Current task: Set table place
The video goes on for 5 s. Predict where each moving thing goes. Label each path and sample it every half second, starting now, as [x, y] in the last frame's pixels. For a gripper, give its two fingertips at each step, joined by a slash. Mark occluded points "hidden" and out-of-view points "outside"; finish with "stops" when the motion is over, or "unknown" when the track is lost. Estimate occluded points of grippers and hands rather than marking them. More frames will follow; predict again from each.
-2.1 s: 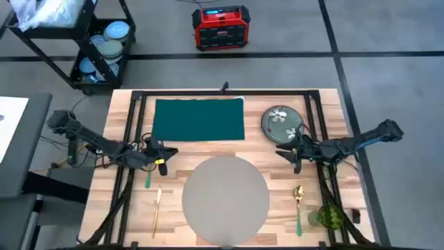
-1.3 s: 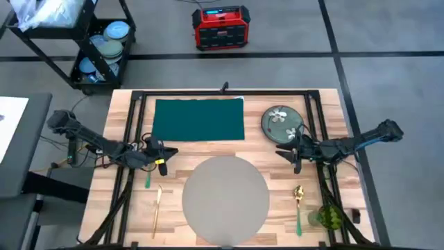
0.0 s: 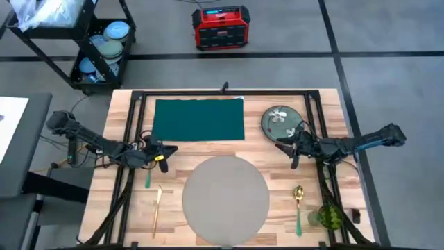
left gripper: [178, 149]/[178, 147] [178, 149]/[178, 147] [173, 139]/[172, 137] [175, 118]/[173, 116] [161, 102]/[159, 99] [156, 100]/[153, 98] [163, 101]/[159, 98] [171, 101]/[166, 99] [171, 103]/[160, 102] [169, 101]/[157, 101] [167, 101]/[156, 102]
right gripper: [275, 145]/[277, 140] [275, 145]/[277, 140] [275, 141]/[278, 135] [284, 124]/[286, 118] [295, 118]/[298, 113] [302, 120]/[306, 114] [301, 115]/[305, 111] [300, 110]/[304, 107] [299, 114]/[302, 110] stops

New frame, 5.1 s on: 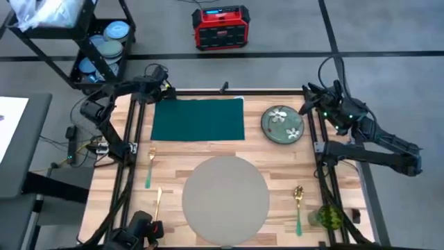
dark green cloth napkin: [198, 119] [198, 119] [198, 119] [200, 121] [203, 122] [205, 121] [209, 119] [212, 118] [217, 118] [222, 119] [223, 119]
left gripper: [167, 101]/[155, 102] [166, 102]/[156, 103] [161, 103]/[158, 103] [167, 105]/[164, 105] [177, 104]/[174, 104] [192, 99]/[189, 99] [204, 95]/[201, 95] [214, 95]/[211, 95] [225, 97]/[222, 97] [234, 99]/[231, 99] [242, 102]/[239, 102]
right gripper: [298, 114]/[301, 110] [299, 114]/[302, 110] [300, 113]/[303, 109] [301, 113]/[304, 109] [302, 113]/[305, 109] [301, 114]/[304, 110] [301, 115]/[303, 111] [301, 118]/[303, 113] [300, 120]/[302, 116] [300, 123]/[302, 118] [300, 126]/[302, 122]

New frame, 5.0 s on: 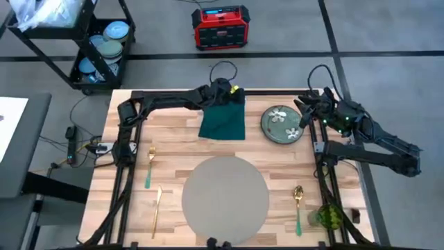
left gripper: [242, 102]/[239, 102] [229, 101]/[225, 101] [217, 99]/[212, 101] [206, 99]/[202, 100] [205, 103]/[204, 100] [204, 107]/[206, 100] [205, 108]/[208, 101] [207, 109]/[210, 102] [212, 109]/[214, 104] [219, 112]/[221, 108] [224, 115]/[227, 111]

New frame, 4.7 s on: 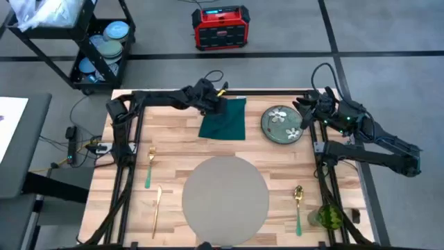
dark green cloth napkin: [223, 119] [224, 119] [225, 120] [225, 121] [225, 121] [225, 121] [225, 121] [225, 121] [222, 120] [215, 118] [207, 117]
left gripper: [223, 113]/[225, 110] [225, 116]/[228, 111] [228, 119]/[232, 113] [231, 122]/[235, 115] [221, 122]/[226, 115] [213, 120]/[218, 113] [211, 124]/[216, 117] [212, 123]/[214, 120] [208, 119]/[210, 117] [205, 112]/[207, 109] [204, 107]/[205, 104]

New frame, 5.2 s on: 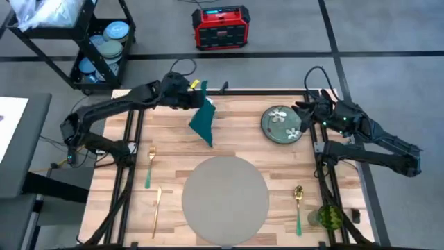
dark green cloth napkin: [203, 117] [223, 117] [206, 138] [196, 138] [184, 137] [186, 137] [192, 138] [197, 138] stops
left gripper: [203, 105]/[204, 102] [217, 107]/[218, 104] [203, 135]/[205, 133] [191, 139]/[194, 137] [188, 131]/[190, 129] [194, 134]/[196, 131] [202, 139]/[205, 135] [208, 141]/[212, 136] [202, 132]/[208, 126] [197, 123]/[205, 117] [190, 134]/[197, 126]
right gripper: [300, 131]/[302, 126] [299, 132]/[300, 127] [290, 133]/[289, 128] [284, 133]/[282, 128] [282, 134]/[279, 128] [282, 135]/[278, 128] [282, 135]/[278, 128] [281, 135]/[276, 127] [277, 133]/[270, 122] [274, 130]/[264, 116] [241, 124]/[229, 117]

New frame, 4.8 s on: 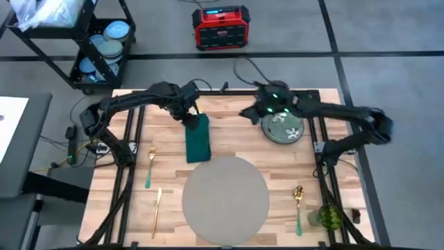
dark green cloth napkin: [198, 138] [198, 138] [198, 138] [198, 138] [198, 138] [198, 138] [202, 136] [205, 135] stops
left gripper: [192, 129]/[199, 122] [187, 142]/[193, 133] [187, 142]/[191, 131] [190, 140]/[194, 132] [193, 139]/[197, 132] [194, 137]/[198, 131] [190, 129]/[196, 123] [186, 121]/[193, 114] [181, 114]/[188, 106] [175, 107]/[182, 100] [171, 104]/[178, 96]
right gripper: [253, 124]/[239, 114] [223, 124]/[213, 122] [225, 128]/[214, 128] [223, 130]/[213, 127] [221, 131]/[212, 125] [220, 133]/[212, 124] [224, 132]/[216, 124] [228, 132]/[220, 124] [228, 132]/[221, 124] [223, 131]/[217, 124] [219, 131]/[214, 124]

